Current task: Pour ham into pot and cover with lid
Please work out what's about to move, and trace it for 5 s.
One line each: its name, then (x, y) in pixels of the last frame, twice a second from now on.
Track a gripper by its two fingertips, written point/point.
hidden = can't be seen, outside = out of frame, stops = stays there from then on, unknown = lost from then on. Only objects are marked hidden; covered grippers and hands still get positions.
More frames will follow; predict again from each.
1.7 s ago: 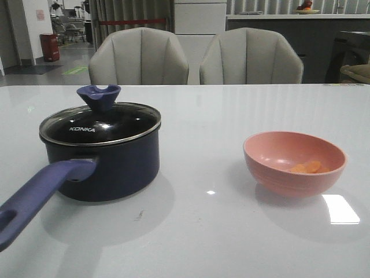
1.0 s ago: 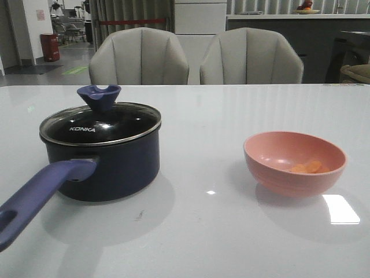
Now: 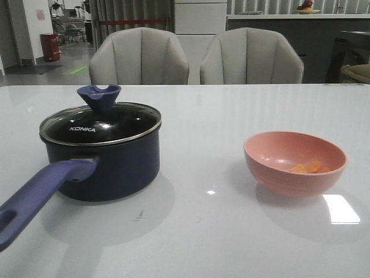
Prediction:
glass lid with blue knob: (100, 119) (100, 119) (100, 119) (100, 119) (100, 119) (100, 119) (100, 119) (100, 119) (97, 117) (89, 101) (48, 74)
left gripper: outside outside outside outside outside (71, 89)/(129, 91) (69, 94)/(128, 96) (72, 102)/(126, 104) (73, 103)/(124, 106) (65, 87)/(116, 90) (57, 70)/(108, 72)

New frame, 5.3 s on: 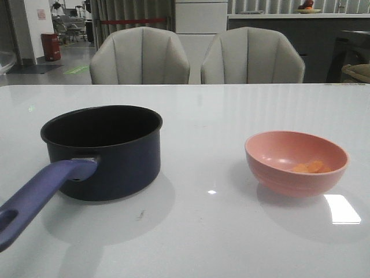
glass lid with blue knob: (6, 62) (4, 123) (7, 156) (8, 169) stops

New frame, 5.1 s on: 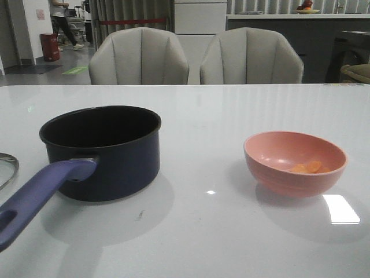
pink bowl: (295, 164) (295, 164) (295, 164) (295, 163) (279, 146) (219, 82) (144, 53) (100, 41) (90, 38) (93, 38) (107, 48)
orange ham slices: (309, 169) (309, 169) (309, 169) (307, 168) (289, 152) (224, 91) (144, 74) (98, 69) (85, 67) (88, 67) (101, 76)
right gripper: outside outside (342, 139)/(367, 142) (319, 158)/(351, 160) (308, 149)/(325, 149) (249, 77)/(265, 77) (175, 41)/(189, 40) (134, 34)/(148, 34) (125, 36)/(139, 36) (128, 39)/(142, 38) (140, 46)/(154, 45)

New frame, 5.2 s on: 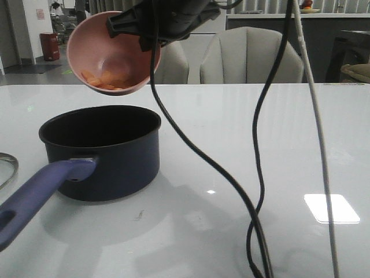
pink bowl: (114, 53) (88, 46) (95, 41) (93, 59) (102, 48) (114, 36) (222, 55) (305, 110) (319, 148) (320, 157) (321, 161)
orange ham slices: (107, 81) (83, 76) (97, 74) (102, 98) hidden hidden hidden hidden hidden hidden hidden
right gripper: (146, 50)/(160, 49) (126, 46)/(140, 45) (125, 56)/(138, 57) (114, 84)/(127, 90) (129, 59)/(145, 62) (147, 33)/(166, 34) (253, 52)/(271, 53) (334, 111)/(352, 113) (345, 147)/(364, 149) (350, 111)/(367, 114) (344, 35)/(369, 35)

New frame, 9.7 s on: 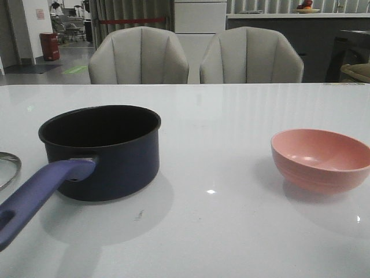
glass lid with blue knob: (9, 170) (10, 163) (12, 136) (35, 86) (74, 73) (93, 96) (97, 112) (98, 116) stops
left gripper: outside outside outside outside (50, 52)/(93, 56) (71, 73)/(113, 80) (77, 90)/(117, 99) (80, 94)/(120, 103) (81, 99)/(124, 107) (77, 87)/(124, 95) outside

